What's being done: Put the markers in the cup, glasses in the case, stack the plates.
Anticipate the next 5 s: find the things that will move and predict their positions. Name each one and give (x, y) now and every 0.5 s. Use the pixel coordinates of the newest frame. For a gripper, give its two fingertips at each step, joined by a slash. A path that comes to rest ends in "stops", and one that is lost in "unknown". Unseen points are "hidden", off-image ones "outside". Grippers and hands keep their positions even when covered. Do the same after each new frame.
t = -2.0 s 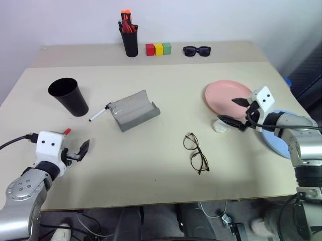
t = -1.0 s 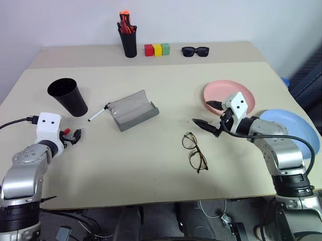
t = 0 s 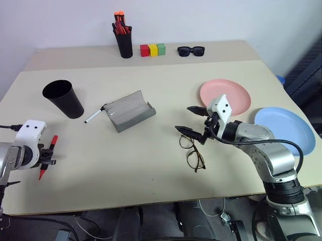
red and black marker: (48, 158) (32, 93) (15, 51) (48, 66) hidden hidden (73, 96) stops
white marker with black cap: (100, 112) (100, 112) (100, 112) (100, 112) (100, 112) (99, 113) (98, 113) (96, 115) (93, 119) (86, 108) (68, 87)
left gripper: (47, 153)/(52, 156) (30, 93)/(35, 93) (14, 51)/(19, 50) (45, 64)/(50, 63) (36, 67)/(63, 65) (58, 84)/(81, 86) (79, 101)/(99, 106) (90, 112)/(105, 118) (89, 119)/(96, 123) (82, 111)/(87, 112) (66, 92)/(70, 92)
right gripper: (175, 127)/(187, 108) (160, 135)/(170, 112) (148, 134)/(157, 110) (128, 116)/(142, 93) (128, 116)/(142, 93) (132, 116)/(146, 94) (136, 115)/(150, 94) (138, 116)/(152, 95) (139, 116)/(152, 96) (137, 116)/(151, 95) (134, 115)/(148, 94)

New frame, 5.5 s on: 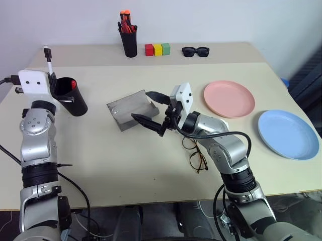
white marker with black cap: (50, 67) (52, 70) hidden hidden (73, 99) stops
gray glasses case: (133, 110) (133, 110) (133, 110) (133, 110) (133, 110) (137, 113) (145, 124) (147, 127) stops
tortoiseshell eyeglasses: (196, 152) (196, 152) (196, 152) (196, 152) (196, 152) (196, 152) (196, 152) (197, 151) (198, 150) (203, 147) (205, 147)
left gripper: (49, 73)/(54, 72) (50, 77)/(59, 76) (42, 76)/(69, 74) (48, 68)/(75, 67) (110, 104)/(127, 115) (136, 119)/(142, 125) (145, 132)/(147, 140) (137, 133)/(140, 148) (123, 136)/(129, 151) (131, 142)/(136, 158) (135, 144)/(140, 160)
right gripper: (131, 114)/(145, 93) (129, 114)/(144, 93) (130, 114)/(144, 93) (138, 117)/(151, 95) (172, 131)/(181, 107) (183, 138)/(192, 115) (192, 150)/(200, 131) (196, 153)/(203, 141) (197, 147)/(200, 142) (195, 151)/(202, 141) (201, 150)/(210, 137)

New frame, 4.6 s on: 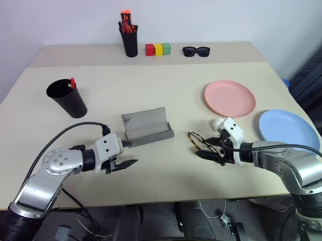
tortoiseshell eyeglasses: (204, 147) (205, 147) (200, 147) (193, 147) (186, 141) (183, 134) (183, 133) (183, 133) (182, 133) (182, 133) (182, 127)
right gripper: (195, 153)/(203, 141) (202, 149)/(211, 136) (197, 163)/(204, 147) (188, 171)/(194, 153) (180, 160)/(186, 142) (174, 155)/(181, 138) (185, 154)/(189, 135) (189, 152)/(188, 131) (186, 143)/(185, 133) (183, 135)/(182, 133) (185, 128)/(184, 126)

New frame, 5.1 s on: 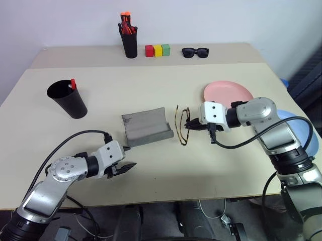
tortoiseshell eyeglasses: (183, 126) (170, 122) (159, 119) (156, 124) (183, 154) (186, 154) (186, 154) (186, 155) (186, 154) (188, 143) (190, 135)
left gripper: (131, 148)/(137, 163) (122, 144)/(129, 158) (112, 140)/(121, 153) (105, 137)/(115, 149) (108, 135)/(117, 148) (111, 137)/(119, 150) (113, 137)/(121, 150) (114, 137)/(122, 150) stops
right gripper: (185, 127)/(185, 125) (172, 124)/(172, 121) (160, 121)/(160, 118) (158, 126)/(157, 123) (189, 156)/(184, 152) (200, 156)/(187, 143) (200, 159)/(194, 140) (197, 172)/(196, 155) (197, 168)/(196, 158) (199, 157)/(198, 147) (200, 146)/(198, 134)

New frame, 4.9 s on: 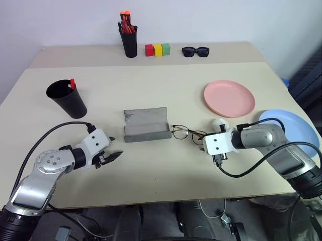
gray glasses case: (147, 125) (147, 125) (145, 125) (142, 125) (140, 126) (139, 126) (146, 127) (149, 126) (148, 128) (147, 132) (148, 136)
tortoiseshell eyeglasses: (190, 135) (190, 135) (186, 129) (181, 122) (170, 117) (137, 125) (147, 130) (151, 130) (150, 130) (148, 130) hidden
left gripper: (115, 139)/(123, 152) (115, 140)/(123, 153) (110, 138)/(119, 150) (103, 137)/(113, 148) (97, 135)/(108, 146) (95, 135)/(107, 144) (95, 136)/(107, 145) (115, 112)/(119, 115) (138, 100)/(140, 101) (144, 119)/(146, 121) (142, 129)/(143, 132)
right gripper: (201, 149)/(199, 139) (195, 133)/(196, 117) (188, 128)/(188, 117) (182, 119)/(182, 113) (170, 114)/(170, 112) (137, 120)/(137, 118) (148, 127)/(148, 124) (158, 135)/(158, 116) (177, 147)/(181, 128) (188, 137)/(195, 119) (199, 120)/(206, 107)

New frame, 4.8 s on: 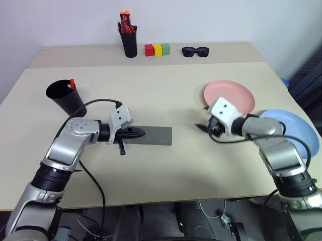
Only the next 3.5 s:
pink plate: (229, 99) (229, 99) (235, 86) (288, 117) (290, 133) stops
crumpled white paper ball: hidden (221, 124) (223, 121) (222, 121) (222, 121) (243, 124) (263, 126) (274, 133)
left gripper: (144, 131)/(146, 134) (138, 127)/(139, 129) (137, 127)/(139, 129) (144, 122)/(145, 123) (142, 125)/(144, 127) (140, 123)/(141, 125) (137, 122)/(138, 123) (125, 123)/(126, 124)
right gripper: (195, 124)/(204, 108) (205, 113)/(208, 104) (212, 104)/(215, 98) (263, 129)/(267, 123) (237, 120)/(253, 103) (248, 122)/(261, 108) (258, 124)/(269, 114) (263, 117)/(278, 108)

